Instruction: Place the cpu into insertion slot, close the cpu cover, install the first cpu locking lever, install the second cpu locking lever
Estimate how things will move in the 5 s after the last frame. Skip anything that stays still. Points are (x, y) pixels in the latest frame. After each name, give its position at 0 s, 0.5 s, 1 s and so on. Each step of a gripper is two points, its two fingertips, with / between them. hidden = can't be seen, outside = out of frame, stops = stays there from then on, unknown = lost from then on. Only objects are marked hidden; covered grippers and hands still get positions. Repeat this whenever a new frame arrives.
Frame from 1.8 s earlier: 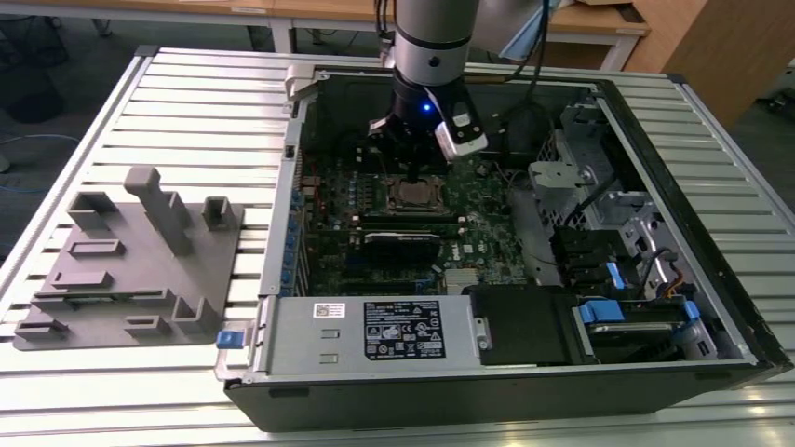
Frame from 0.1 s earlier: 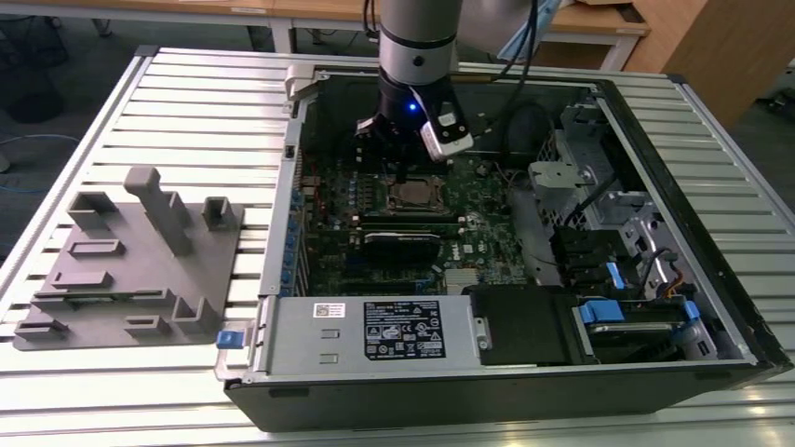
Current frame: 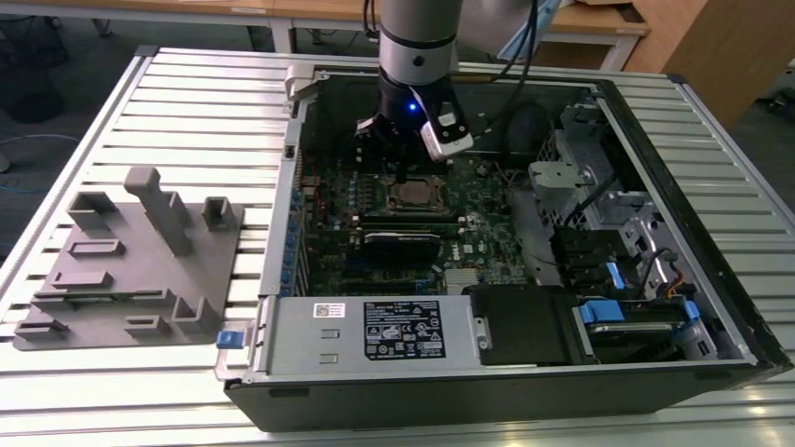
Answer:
gripper: (402, 188)/(401, 188) (402, 186)/(402, 186) (402, 183)/(402, 183) (403, 180)/(402, 180) (402, 180)/(402, 180) (402, 180)/(402, 180) (402, 180)/(402, 180) (397, 180)/(396, 180) (390, 180)/(389, 180) stops

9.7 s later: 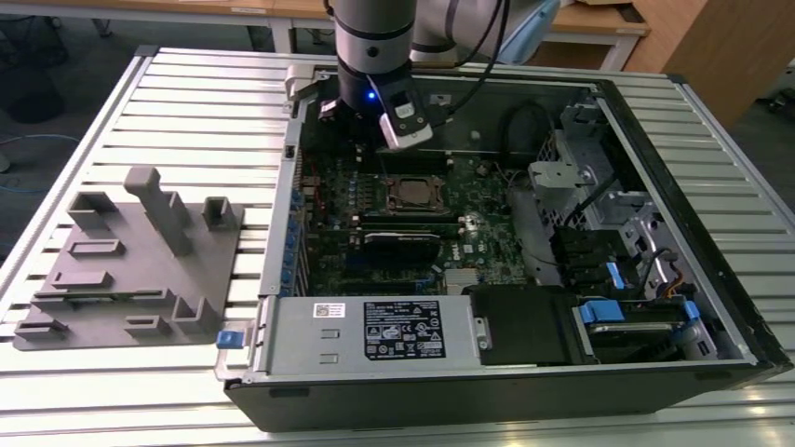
gripper: (372, 169)/(372, 169) (372, 169)/(372, 169) (372, 169)/(371, 169) (370, 168)/(369, 168) (369, 163)/(369, 163) (369, 158)/(368, 158) (368, 155)/(368, 155) (369, 155)/(369, 155) (375, 155)/(375, 155) (379, 155)/(379, 155) (383, 155)/(383, 155)

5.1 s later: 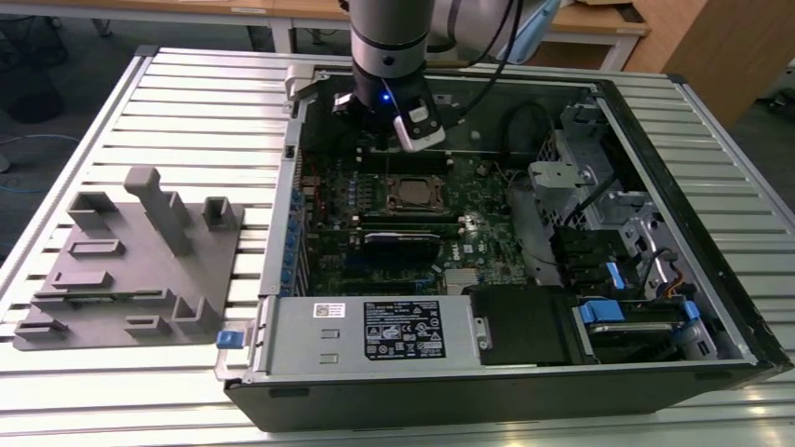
metal CPU locking lever: (388, 158) (388, 158) (389, 158) (405, 164) stops
gripper: (383, 155)/(383, 155) (383, 155)/(383, 155) (384, 155)/(384, 155) (389, 155)/(389, 155) (392, 155)/(392, 155) (392, 156)/(392, 156) (395, 159)/(395, 159) (401, 162)/(401, 162) (407, 164)/(407, 164) stops

